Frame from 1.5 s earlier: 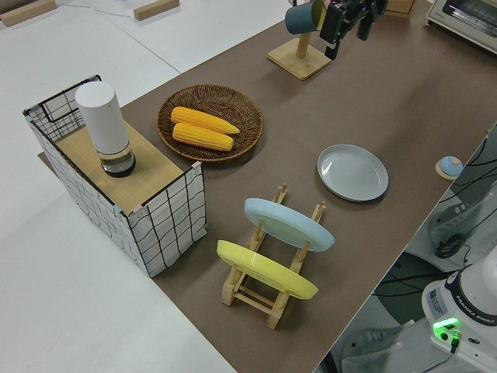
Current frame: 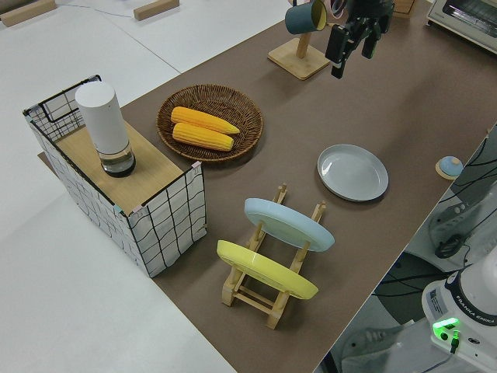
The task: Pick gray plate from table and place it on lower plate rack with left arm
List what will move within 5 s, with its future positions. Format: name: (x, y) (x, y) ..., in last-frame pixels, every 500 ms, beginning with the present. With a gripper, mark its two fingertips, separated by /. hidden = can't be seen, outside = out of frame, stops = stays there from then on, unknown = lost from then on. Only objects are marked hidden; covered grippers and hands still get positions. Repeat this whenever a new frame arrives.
gray plate: (353, 173) (353, 173) (353, 173) (353, 173) (353, 173) (353, 173) (353, 173) (351, 166) (349, 159) stops
robot's left gripper: (365, 58)/(338, 76) (369, 101)/(344, 119) (360, 130)/(337, 146) (353, 145)/(329, 158) (344, 155)/(319, 166) (337, 163)/(313, 173) (334, 166)/(310, 176) (330, 169)/(313, 176) (323, 171)/(320, 173) stops

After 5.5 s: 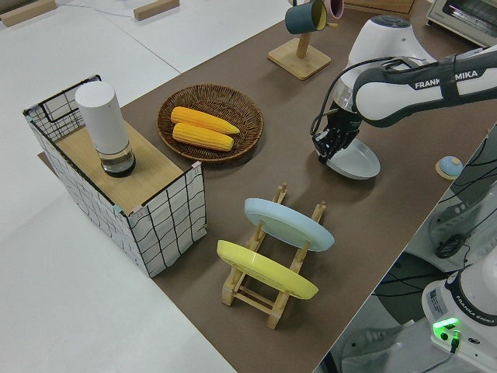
gray plate: (348, 156) (355, 150) (361, 142) (368, 123) (374, 105) (360, 109) (345, 112) (331, 117) (319, 135) (308, 154) (306, 172)
robot's left gripper: (325, 161)/(322, 161) (332, 152)/(330, 153) (343, 140)/(342, 141) (357, 114)/(355, 114) (355, 103)/(353, 104) (339, 106)/(337, 107) (335, 103)/(334, 104) (331, 106)/(331, 106) (321, 119)/(321, 119) (318, 141)/(318, 141) (315, 166)/(316, 166)

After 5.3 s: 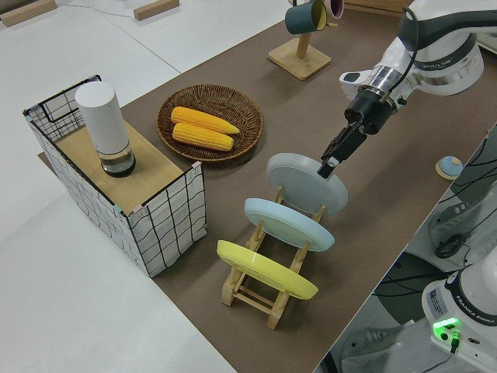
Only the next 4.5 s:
robot's left gripper: (320, 177)/(321, 177) (322, 183)/(323, 183) (321, 179)/(334, 176) (324, 148)/(335, 149) (342, 91)/(346, 96) (372, 46)/(361, 55) (375, 19)/(354, 35) (370, 20)/(349, 34) (368, 26)/(347, 40) (357, 33)/(334, 48)

